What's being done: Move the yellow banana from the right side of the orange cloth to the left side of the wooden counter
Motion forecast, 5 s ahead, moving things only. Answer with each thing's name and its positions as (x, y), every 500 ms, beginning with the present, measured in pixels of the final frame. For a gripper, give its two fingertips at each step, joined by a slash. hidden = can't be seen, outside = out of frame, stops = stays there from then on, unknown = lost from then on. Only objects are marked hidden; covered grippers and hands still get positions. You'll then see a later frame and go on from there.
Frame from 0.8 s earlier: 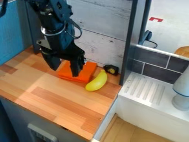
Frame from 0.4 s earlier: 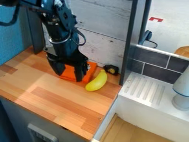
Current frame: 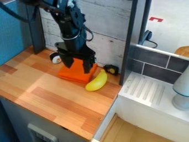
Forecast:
yellow banana: (98, 82) (98, 82) (98, 82) (98, 82) (98, 83) (96, 83) (80, 80) (47, 76) (37, 77) (33, 79) (32, 81)
black robot gripper: (69, 68)/(87, 73) (81, 70)/(97, 76) (89, 72)/(105, 78) (92, 75)/(107, 81) (92, 80)/(106, 86) (91, 84)/(103, 89) (75, 80)/(89, 84) (41, 79)/(55, 79) (31, 80)/(45, 79) (27, 81)/(41, 80) (24, 84)/(41, 83)

